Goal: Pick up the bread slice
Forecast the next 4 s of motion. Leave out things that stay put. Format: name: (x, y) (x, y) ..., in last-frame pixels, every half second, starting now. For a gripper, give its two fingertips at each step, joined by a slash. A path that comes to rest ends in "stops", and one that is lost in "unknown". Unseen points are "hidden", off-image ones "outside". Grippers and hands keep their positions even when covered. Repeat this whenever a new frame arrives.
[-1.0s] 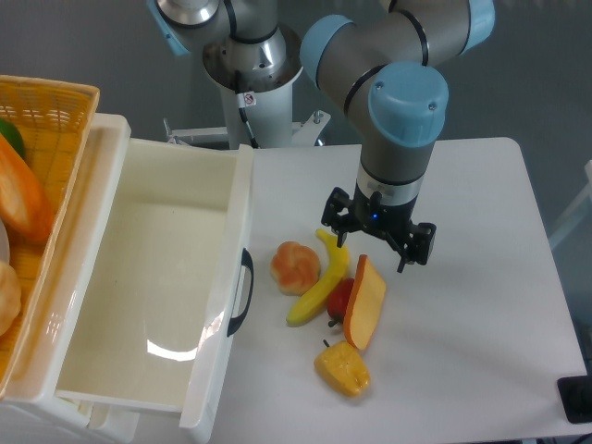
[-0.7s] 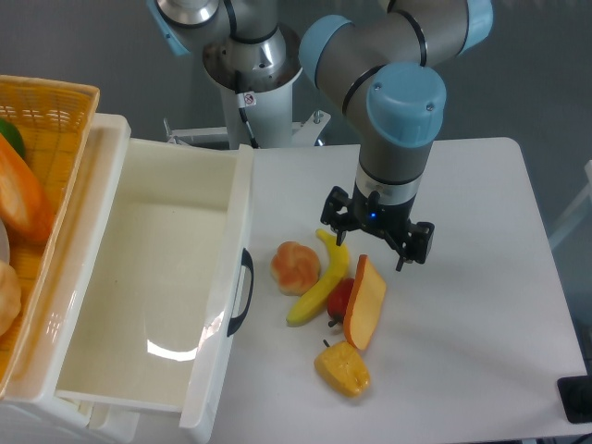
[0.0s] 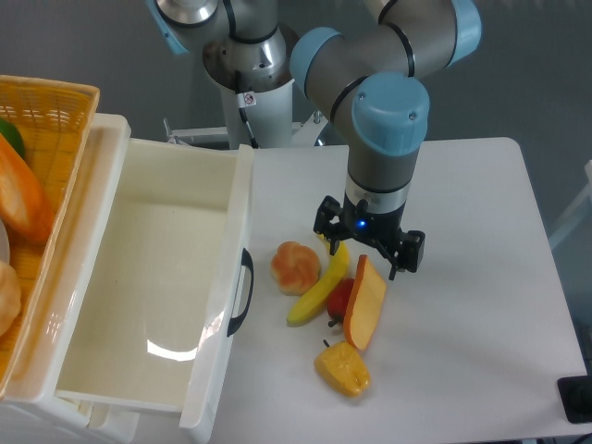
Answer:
bread slice: (364, 302) (364, 302) (364, 302) (364, 302) (364, 304) (362, 309) (360, 314) (361, 316) (351, 298)
gripper: (390, 273)/(337, 249) (400, 273)/(345, 257) (403, 279)/(350, 263) (383, 292)/(334, 274) (379, 301)/(332, 282) (375, 306)/(341, 292) (364, 299)/(363, 298) (372, 304)/(372, 304) (355, 279)/(355, 279)

